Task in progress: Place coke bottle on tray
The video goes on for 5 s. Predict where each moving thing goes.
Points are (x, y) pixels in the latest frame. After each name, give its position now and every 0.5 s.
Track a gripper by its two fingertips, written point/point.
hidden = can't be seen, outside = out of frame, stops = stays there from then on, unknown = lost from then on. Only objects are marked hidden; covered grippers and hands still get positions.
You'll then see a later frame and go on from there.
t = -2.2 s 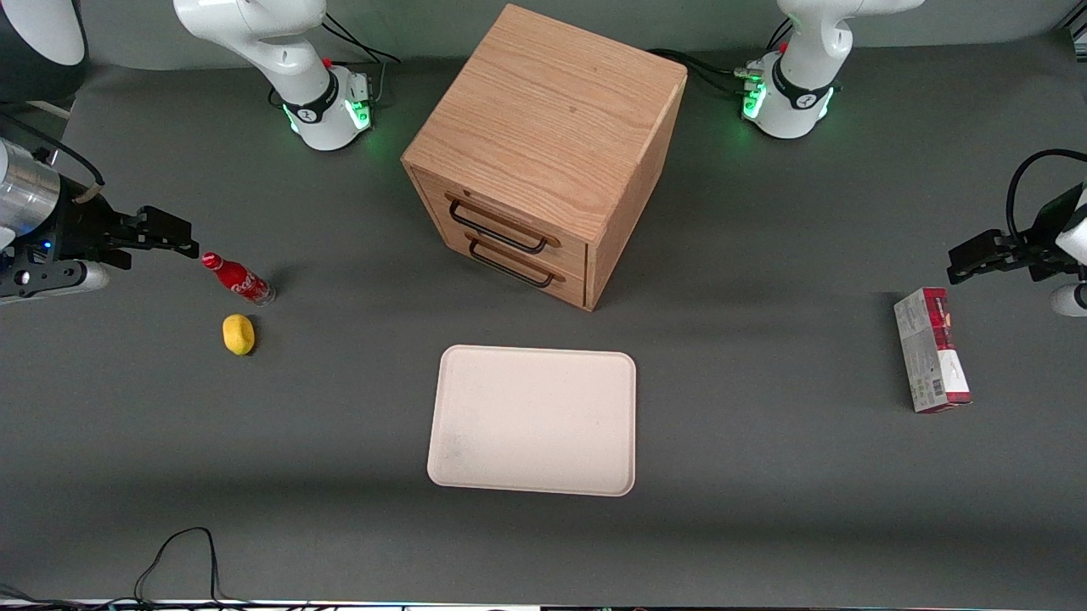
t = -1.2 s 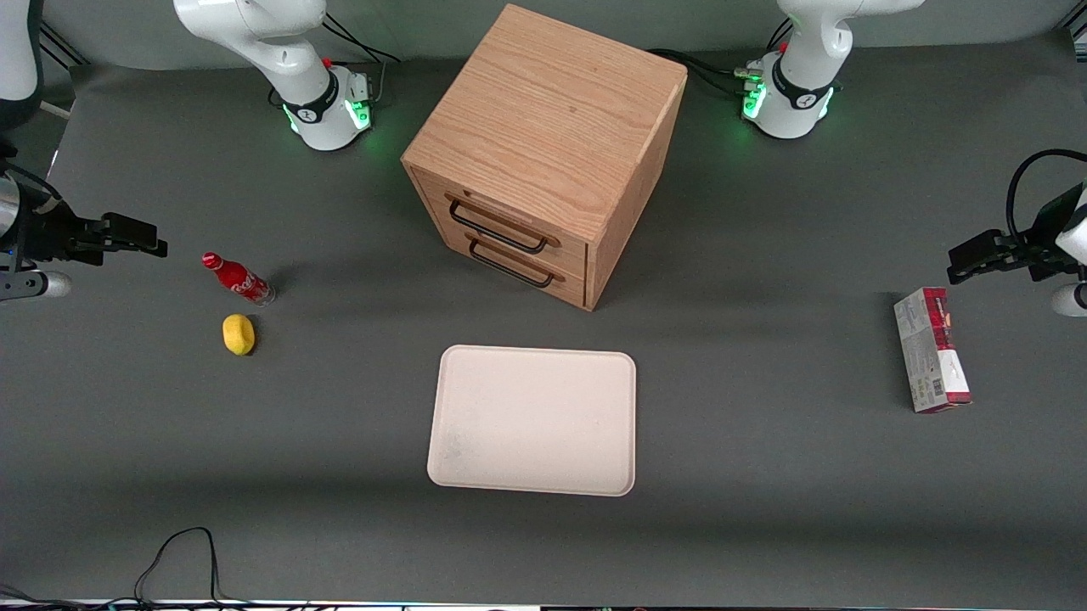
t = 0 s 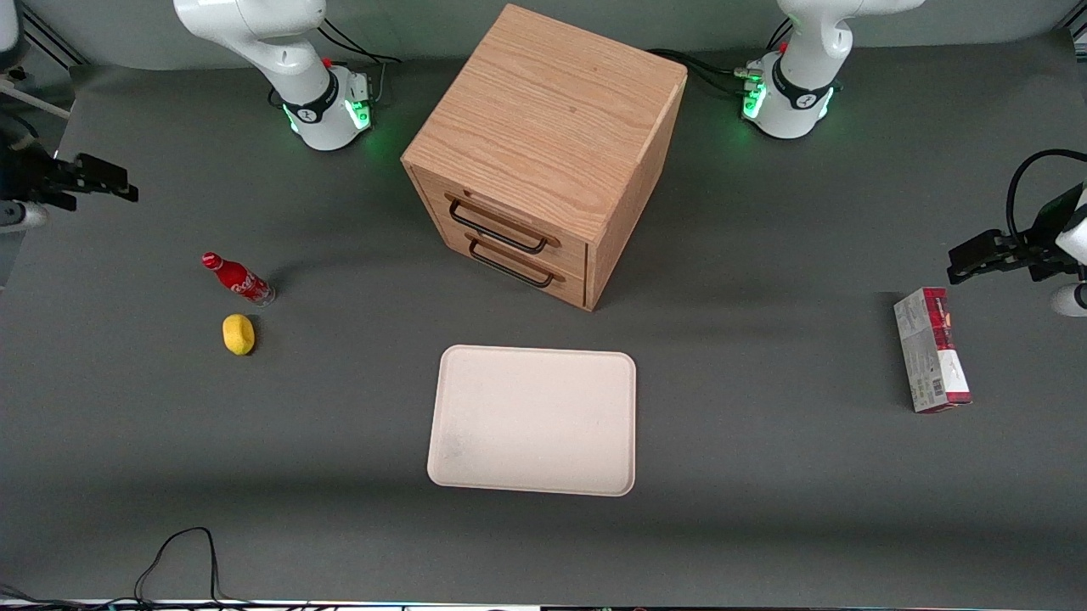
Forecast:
red coke bottle: (239, 280) (239, 280) (239, 280) (239, 280) (239, 280) (239, 280) (239, 280) (240, 275) (162, 245) (131, 255) (286, 339)
gripper: (80, 206)/(137, 197) (151, 255)/(201, 248) (181, 262)/(228, 255) (184, 260)/(229, 255) (189, 264)/(234, 258) (195, 267)/(236, 261) (212, 268)/(227, 266) (211, 264)/(227, 261) (114, 228)/(133, 225) (73, 242)/(95, 240) (238, 326)/(259, 327)

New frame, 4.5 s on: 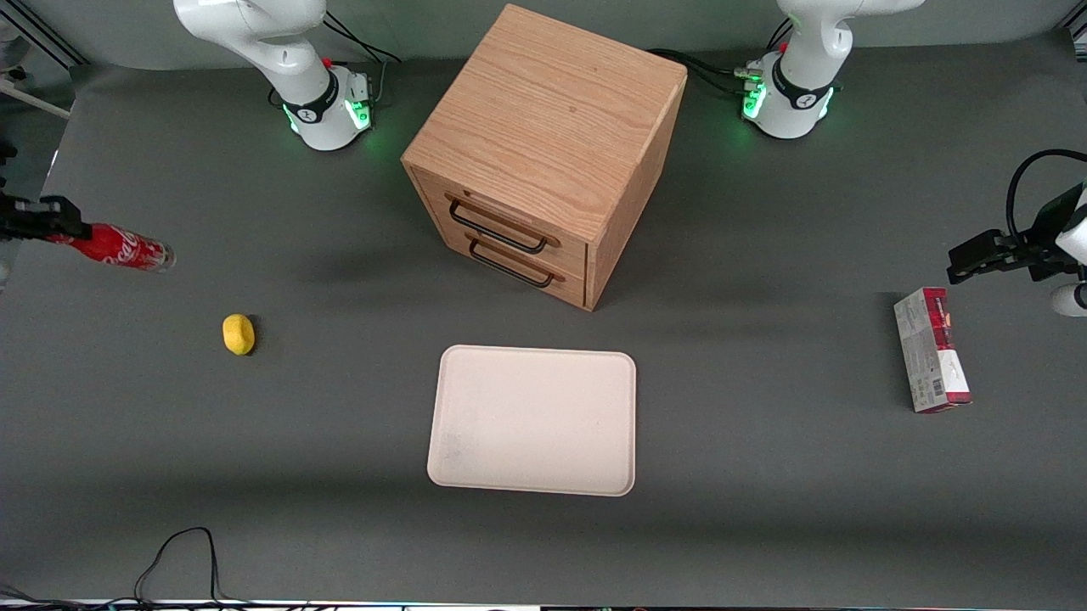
red coke bottle: (117, 248) (272, 332) (388, 389) (430, 416) (443, 435) stops
gripper: (68, 237)/(91, 234) (219, 315)/(239, 316) (379, 387)/(397, 390) (413, 406)/(431, 409) (424, 425)/(441, 428) (416, 427)/(443, 431) (396, 424)/(448, 432) (325, 384)/(383, 388) (190, 278)/(250, 274) (170, 220)/(229, 208) (154, 239)/(214, 226)

